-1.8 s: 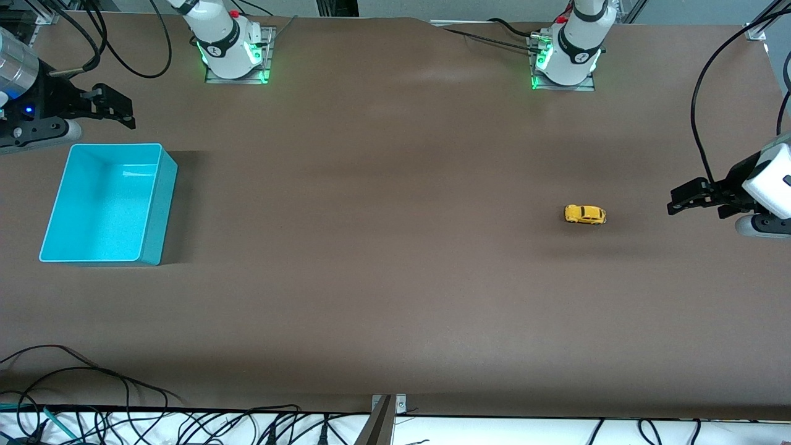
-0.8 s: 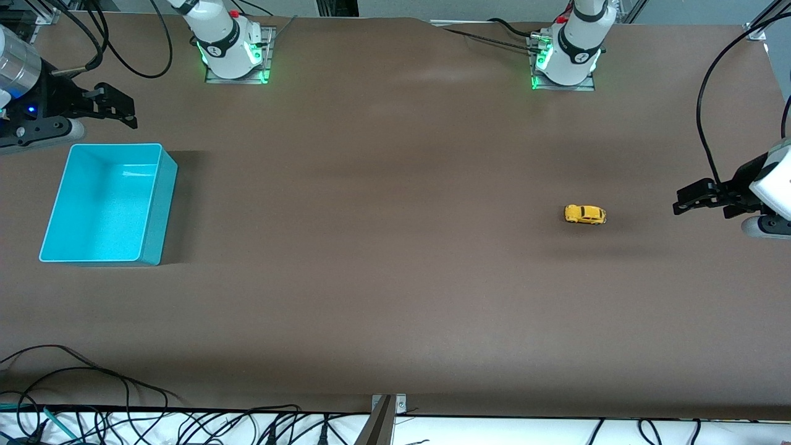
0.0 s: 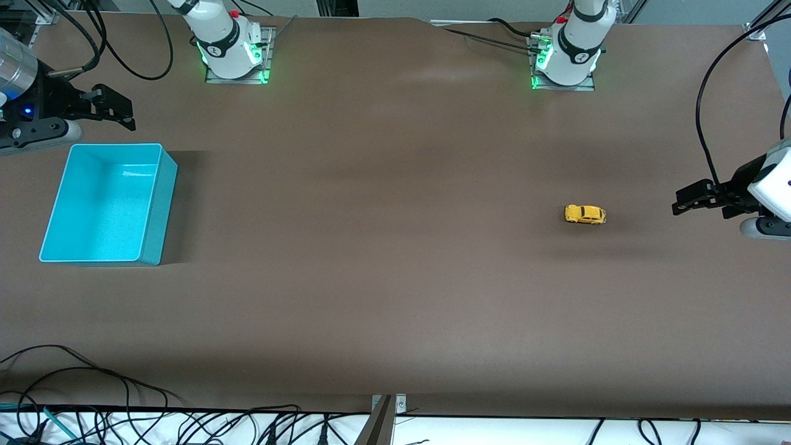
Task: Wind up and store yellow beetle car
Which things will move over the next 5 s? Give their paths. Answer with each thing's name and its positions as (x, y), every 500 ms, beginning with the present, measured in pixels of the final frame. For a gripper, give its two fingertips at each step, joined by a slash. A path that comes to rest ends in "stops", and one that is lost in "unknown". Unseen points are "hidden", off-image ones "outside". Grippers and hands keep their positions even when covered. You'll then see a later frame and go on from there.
robot's left gripper: (676, 210)/(722, 213) (675, 210)/(721, 214) (675, 210)/(721, 214) (674, 211)/(720, 214) (668, 216)/(710, 209) (656, 222)/(685, 195) (644, 228)/(658, 194) (619, 230)/(625, 197) (599, 230)/(599, 199) (596, 232)/(593, 201) (590, 229)/(588, 202)
robot's right gripper: (80, 136)/(131, 126) (80, 136)/(131, 125) (80, 135)/(131, 125) (80, 136)/(131, 125) (81, 136)/(132, 126) (82, 137)/(133, 126) (87, 138)/(137, 127) (87, 138)/(137, 127) (91, 138)/(141, 127) (93, 139)/(143, 127) (97, 140)/(146, 128)

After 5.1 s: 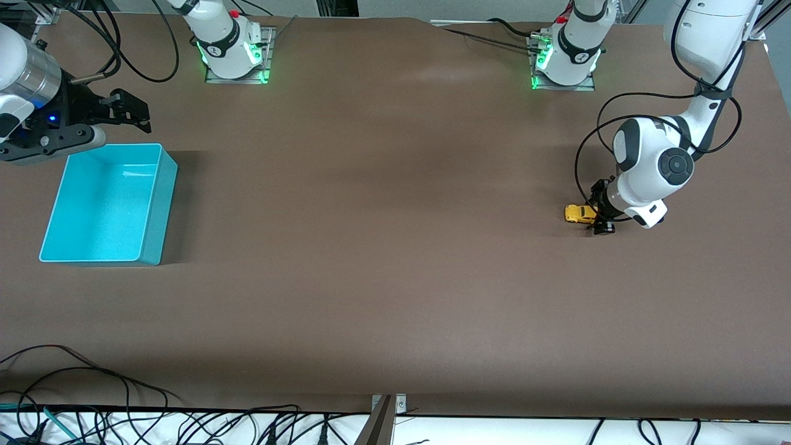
yellow toy beetle car: (585, 215) (582, 220) (571, 222) (553, 221) (549, 225) (556, 225) (575, 227) (594, 227) (606, 229) stops
robot's left gripper: (589, 228)/(588, 204) (589, 226)/(588, 211) (573, 229)/(573, 215) (557, 229)/(555, 215) (552, 232)/(551, 217) (559, 233)/(557, 218) (579, 234)/(578, 220) (599, 236)/(598, 221) (609, 236)/(608, 221) stops

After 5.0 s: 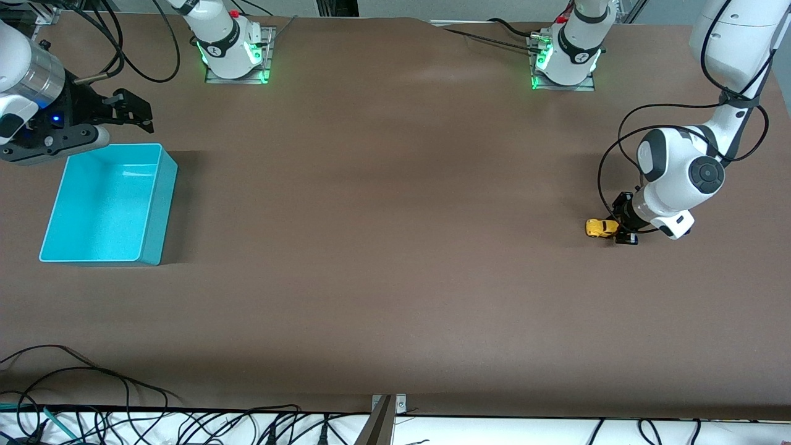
yellow toy beetle car: (606, 229) (541, 222) (399, 209) (260, 197) (198, 192) stops
robot's left gripper: (610, 237)/(609, 220) (617, 246)/(613, 215) (624, 252)/(623, 220) (648, 262)/(658, 229) (666, 262)/(687, 233) (668, 248)/(705, 233) (664, 236)/(709, 230) stops
robot's right gripper: (99, 141)/(149, 128) (99, 141)/(149, 128) (99, 141)/(149, 128) (100, 143)/(149, 130) (110, 149)/(159, 135) (141, 171)/(184, 151) (173, 192)/(201, 160) (174, 200)/(189, 166) (182, 209)/(191, 176) (188, 209)/(193, 178) (190, 201)/(195, 171)

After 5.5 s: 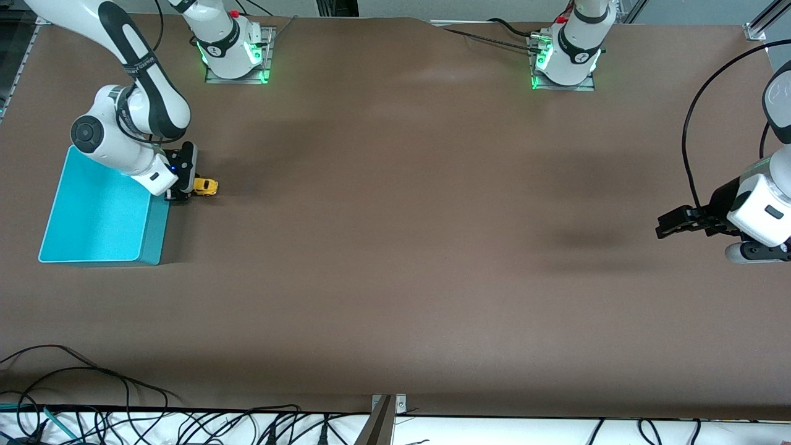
yellow toy beetle car: (198, 187) (190, 180) (178, 168) (138, 168) (111, 180) (120, 189) stops
robot's right gripper: (193, 194)/(195, 177) (184, 187)/(186, 173) (171, 176)/(172, 161) (132, 179)/(131, 163) (107, 190)/(105, 175) (117, 197)/(115, 183) (122, 193)/(119, 177) (120, 202)/(118, 170) (123, 212)/(129, 178) (121, 216)/(129, 182) (113, 223)/(129, 187)

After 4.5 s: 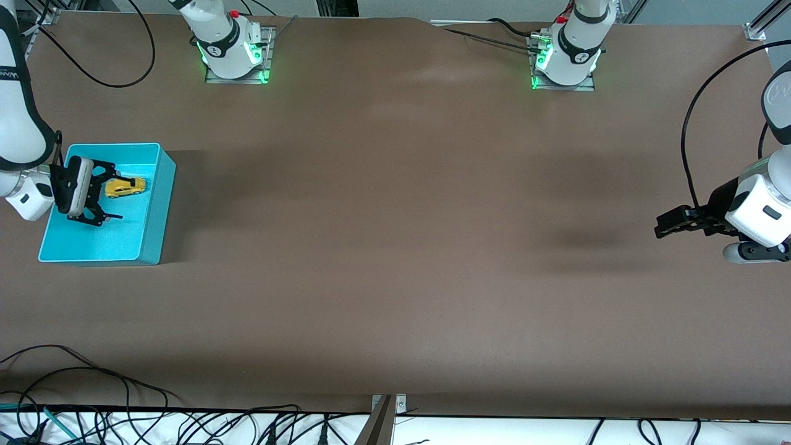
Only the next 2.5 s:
robot's right gripper: (121, 216)/(129, 182) (113, 223)/(129, 187) (114, 196)/(144, 162) (122, 168)/(163, 145) (121, 148)/(164, 134) (120, 146)/(165, 132)

